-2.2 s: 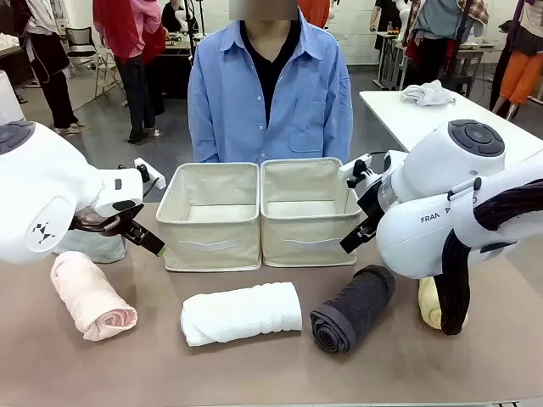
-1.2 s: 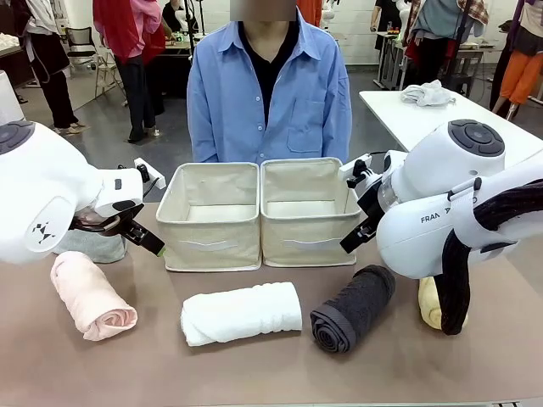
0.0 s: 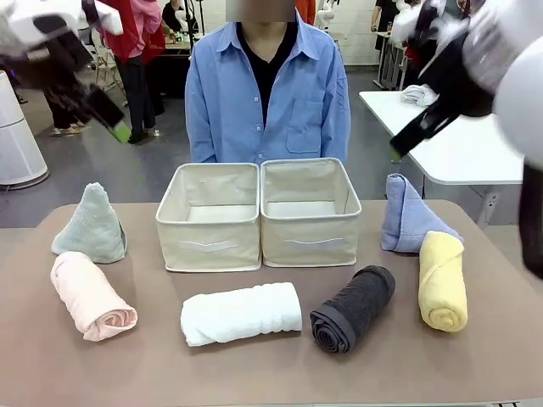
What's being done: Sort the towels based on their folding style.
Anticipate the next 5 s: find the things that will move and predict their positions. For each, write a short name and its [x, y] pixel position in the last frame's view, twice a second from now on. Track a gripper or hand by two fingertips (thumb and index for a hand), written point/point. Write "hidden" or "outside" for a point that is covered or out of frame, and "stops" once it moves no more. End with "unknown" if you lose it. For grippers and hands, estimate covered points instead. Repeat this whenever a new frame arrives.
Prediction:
hand on the right: outside outside outside outside outside outside outside [291, 141]/[294, 148] [310, 166]/[327, 174] [327, 221]/[350, 242] [339, 292]/[360, 333]
robot's left gripper: [126, 141]/[93, 124] [117, 113]/[83, 94] [117, 114]/[83, 96] [84, 101]/[83, 99] [10, 83]/[28, 92] outside outside stops
robot's right gripper: [430, 129]/[391, 156] [457, 71]/[409, 105] [455, 76]/[407, 110] [447, 94]/[428, 106] [528, 84]/outside outside outside stops

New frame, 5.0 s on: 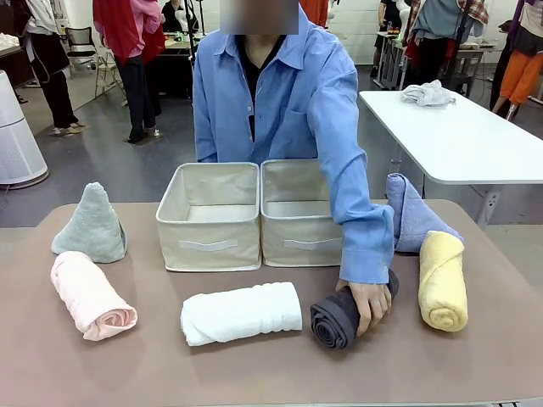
dark gray rolled towel: [354, 307] [327, 219] [302, 158] [302, 187] [301, 194] stops
green triangle-folded towel: [91, 228] [91, 228] [91, 228] [91, 228] [91, 228] [91, 228] [92, 228] [92, 227] [92, 223] [92, 197] [92, 163]
hand on the left: outside outside outside [268, 155]/[272, 155] [263, 150]/[267, 153] [252, 130]/[251, 136] [242, 119]/[239, 127] [245, 120]/[242, 128] [257, 119]/[254, 125] [254, 122]/[247, 130] [210, 156]/[188, 173]
hand on the right: [339, 292]/[360, 333] [326, 197]/[329, 231] [303, 140]/[290, 162] [294, 177]/[289, 197] [281, 165]/[277, 178] [267, 118]/[266, 124] outside outside outside outside outside
robot's left gripper: outside outside/[5, 129] [41, 184]/[70, 163] [62, 205]/[84, 182] [61, 205]/[84, 182] [77, 210]/[100, 188] [99, 212]/[109, 203] [103, 209]/[107, 206] [101, 209]/[106, 205] [106, 175]/[110, 171] [102, 142]/[105, 137]

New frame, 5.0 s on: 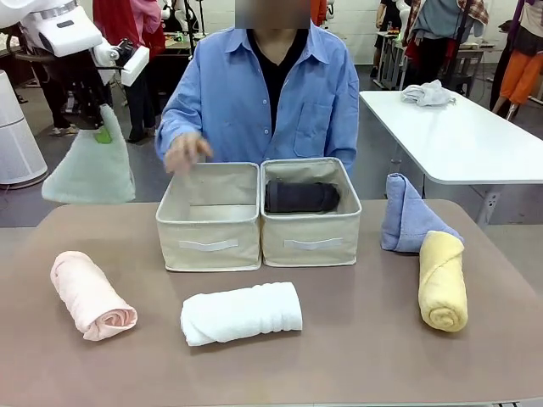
pink rolled towel: [92, 296] [92, 296] [105, 276] [161, 175] [272, 144] [301, 189] [305, 206] stops
green triangle-folded towel: [92, 163] hidden hidden hidden [10, 183] [53, 172] [62, 170] [76, 166] [109, 159] [124, 164] [27, 184]
hand on the left: [210, 156]/[188, 173] [118, 270]/[68, 286] [116, 260]/[81, 280] [151, 159]/[136, 189] [264, 139]/[268, 152] [299, 184]/[299, 198] [312, 189]/[307, 199] [276, 103]/[275, 110] [264, 86]/[263, 92] [260, 126]/[255, 133] [249, 246]/[232, 256]
robot's left gripper: [102, 142]/[105, 137] outside outside outside [14, 148]/[18, 141] [66, 141]/[69, 135] [66, 143]/[69, 137] [73, 140]/[76, 134] [115, 126]/[117, 120] [126, 130]/[128, 123] [70, 153]/[74, 147]

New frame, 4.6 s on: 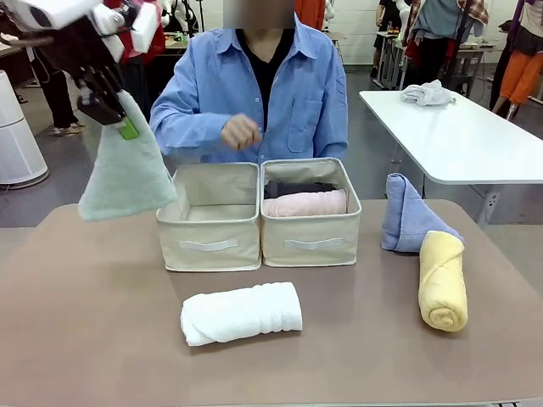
white rolled towel: [242, 314] [242, 314] [241, 311] [252, 254] [273, 169] [301, 151] [313, 178] [311, 209] [308, 219] hidden [305, 222]
green triangle-folded towel: [126, 165] [2, 188] hidden hidden [19, 176] [74, 162] [120, 153] [137, 154] [163, 151] [201, 157] [215, 181]
hand on the left: [260, 136]/[253, 142] [246, 274]/[227, 285] [246, 301]/[229, 319] [252, 250]/[240, 273] [268, 161]/[264, 183] [296, 148]/[296, 167] [307, 179]/[308, 195] [303, 208]/[304, 220] [328, 203]/[317, 218] [328, 211]/[319, 227] [339, 214]/[322, 226]
hand on the right: outside outside outside outside outside outside outside [323, 156]/[327, 160] [323, 156]/[326, 160] [312, 158]/[311, 162] [305, 160]/[301, 164]
robot's left gripper: [131, 134]/[133, 127] [22, 156]/[26, 149] outside outside outside [89, 128]/[92, 121] [153, 125]/[155, 119] [153, 126]/[155, 120] [175, 126]/[176, 120] [219, 128]/[221, 123] [232, 152]/[234, 148]

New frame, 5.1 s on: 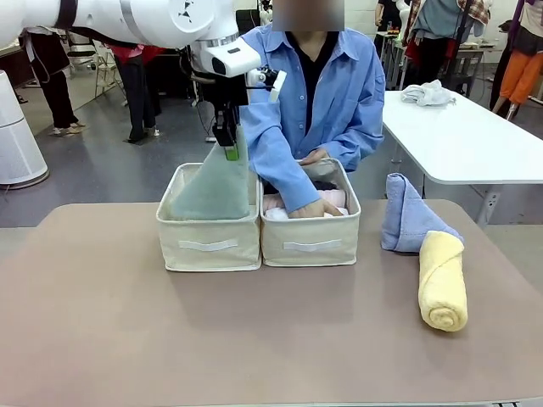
green triangle-folded towel: [216, 187] [220, 200] [223, 211] [226, 216] stops
hand on the left: [342, 215]/[323, 226] [335, 215]/[316, 226] [330, 213]/[314, 224] [329, 208]/[319, 222] [329, 210]/[316, 220] outside outside outside outside outside outside
robot's left gripper: [234, 158]/[235, 153] [241, 176]/[242, 171] [239, 203]/[240, 198] [235, 209]/[241, 190] [236, 209]/[241, 192] [233, 205]/[239, 185] [103, 157]/[117, 134] [38, 186]/[51, 159] [37, 183]/[50, 156] [34, 181]/[47, 155] outside

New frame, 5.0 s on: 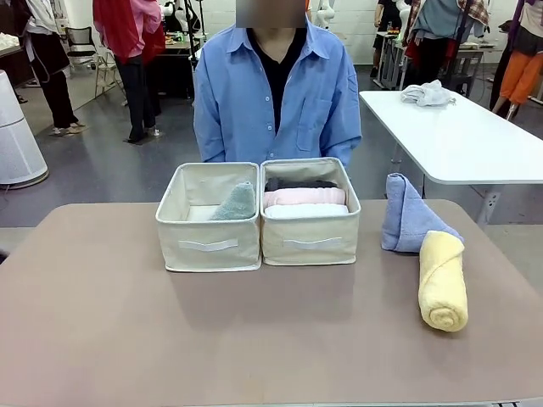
yellow rolled towel: [442, 281] [442, 281] [442, 281] [442, 281] [443, 281] [438, 188] [389, 180] [328, 199] hidden hidden hidden
hand on the right: outside [291, 130]/[290, 138] [347, 95]/[350, 104] [416, 219]/[452, 238] [427, 265]/[471, 291] [440, 169]/[454, 210] [393, 164]/[395, 199] [329, 189]/[326, 212] [294, 205]/[295, 221] [279, 213]/[288, 229] [272, 200]/[285, 212]
robot's right gripper: outside outside [505, 103]/[503, 113] [485, 143]/[480, 162] outside outside outside outside [482, 165]/[483, 182] [482, 165]/[483, 182] [467, 153]/[469, 175]

